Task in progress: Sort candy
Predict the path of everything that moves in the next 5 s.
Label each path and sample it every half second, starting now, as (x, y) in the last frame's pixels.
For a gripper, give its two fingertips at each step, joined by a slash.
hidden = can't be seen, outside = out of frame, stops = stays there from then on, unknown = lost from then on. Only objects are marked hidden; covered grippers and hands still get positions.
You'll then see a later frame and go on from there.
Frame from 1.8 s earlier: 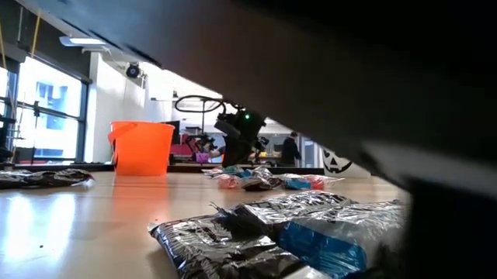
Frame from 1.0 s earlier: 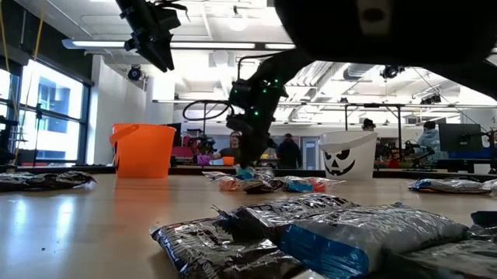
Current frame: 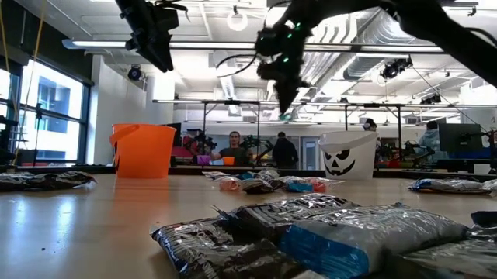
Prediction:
teal wrapped candy: (286, 117) (326, 96) (338, 116) (349, 119) hidden hidden hidden hidden hidden hidden hidden
robot's left gripper: (167, 72)/(172, 70) (167, 72)/(171, 70) (167, 72)/(171, 70) (167, 72)/(172, 70) (166, 72)/(172, 70) (166, 72)/(172, 70) (166, 72)/(172, 70) (194, 88)/(197, 86) (199, 139)/(196, 139) (210, 150)/(209, 153) (208, 152)/(206, 154)
robot's right gripper: (284, 112)/(284, 112) (322, 94)/(322, 94) (334, 116)/(334, 116) (343, 118)/(343, 118) (351, 116)/(356, 115) (352, 61)/(360, 64) (282, 60)/(289, 66) (280, 89)/(287, 94) (309, 103)/(315, 106) (318, 108)/(323, 109) (323, 110)/(328, 111)

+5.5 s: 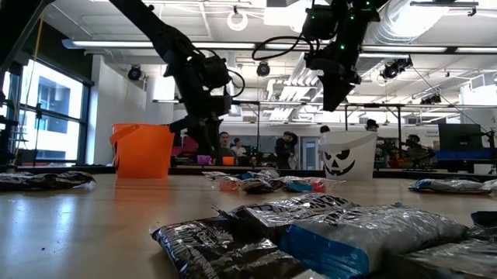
red wrapped candy: (216, 175) (218, 176) (220, 176) (220, 176) (219, 176) (219, 176) (217, 175) (212, 168) (228, 130) (240, 91) (246, 56)
robot's left gripper: (218, 149)/(213, 152) (213, 171)/(208, 175) (215, 170)/(210, 174) (218, 168)/(213, 171) (225, 168)/(218, 172) (227, 174)/(220, 177) (216, 182)/(216, 182) (219, 167)/(219, 167) (233, 135)/(233, 135) (245, 59)/(245, 59) (250, 44)/(250, 44)
robot's right gripper: (325, 111)/(330, 112) (325, 111)/(330, 112) (325, 111)/(330, 112) (325, 111)/(330, 112) (325, 111)/(330, 112) (326, 111)/(330, 112) (326, 111)/(330, 112) (326, 111)/(330, 112) (318, 108)/(323, 109) (283, 87)/(289, 90) (256, 48)/(263, 52)

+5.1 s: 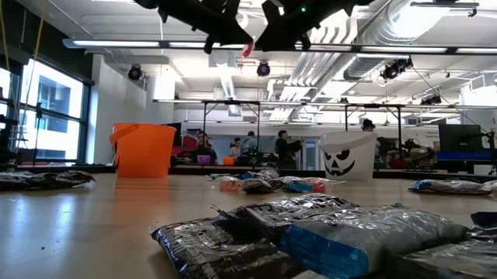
red wrapped candy: (248, 49) (250, 46) (253, 43) (256, 40) (258, 38) (262, 38) (287, 45) (349, 76) (344, 104) hidden hidden
robot's left gripper: (252, 40)/(252, 40) (258, 30)/(258, 30) (261, 24)/(261, 24) (262, 24)/(262, 24) (260, 28)/(260, 28) (257, 30)/(262, 26) (241, 38)/(247, 37) (225, 51)/(231, 51) (225, 51)/(231, 51) (220, 60)/(226, 60) (202, 81)/(208, 82)
robot's right gripper: (256, 45)/(262, 49) (255, 41)/(261, 45) (253, 38)/(260, 42) (256, 40)/(257, 40) (258, 43)/(258, 43) (259, 46)/(259, 46) (287, 52)/(287, 52) (351, 84)/(351, 84) (345, 100)/(349, 102) (373, 104)/(382, 107) (415, 88)/(422, 91)

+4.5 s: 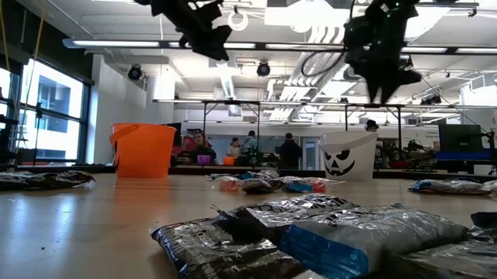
robot's left gripper: (220, 60)/(226, 60) (202, 81)/(208, 82) (203, 79)/(207, 78) (194, 51)/(200, 48) (176, 41)/(183, 42) (158, 50)/(164, 50) stops
robot's right gripper: (373, 104)/(382, 107) (415, 88)/(422, 91) (459, 89)/(471, 92) (471, 121)/(491, 123) (471, 123)/(495, 124) (476, 143)/outside (480, 143)/outside (480, 182)/outside (475, 170)/outside outside (494, 196)/outside

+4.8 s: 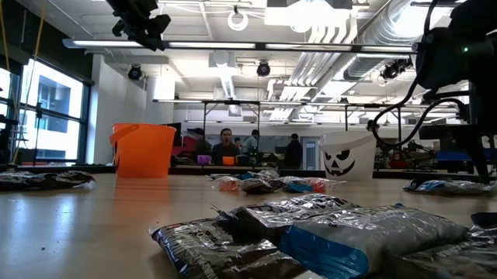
small pale wrapped candy: (490, 187) (487, 186) (471, 179) (416, 127) (385, 101) (367, 102) (349, 108) hidden hidden hidden hidden
robot's left gripper: (157, 50)/(163, 50) (157, 50)/(163, 50) (157, 50)/(163, 50) (157, 50)/(164, 50) (160, 50)/(166, 49) (160, 50)/(166, 49) (159, 50)/(166, 49) (159, 51)/(166, 50) (158, 54)/(165, 52) (159, 54)/(166, 52) (171, 50)/(178, 47)
robot's right gripper: (494, 194)/outside outside (478, 182)/(478, 182) (419, 130)/(419, 130) (386, 95)/(386, 95) (365, 97)/(365, 97) (346, 108)/(346, 108) (338, 108)/(345, 112) (342, 104)/(351, 111) (378, 87)/(386, 96) (406, 43)/(411, 51)

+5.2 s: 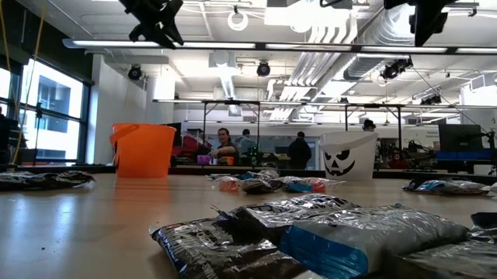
orange wrapped candy: (423, 185) (423, 185) (423, 185) (423, 185) (423, 185) (423, 185) (423, 185) (424, 185) (425, 185) (426, 177) (407, 150)
robot's left gripper: (177, 48)/(183, 44) (187, 43)/(194, 38) (187, 44)/(192, 40) stops
robot's right gripper: (420, 37)/(419, 45) (430, 82)/(421, 85) (436, 115)/(429, 118) (442, 144)/(433, 147) (426, 151)/(417, 153) (441, 174)/(431, 175) (433, 172)/(427, 175) (420, 183)/(414, 185) (423, 187)/(415, 189) (418, 188)/(418, 188) (406, 164)/(406, 164)

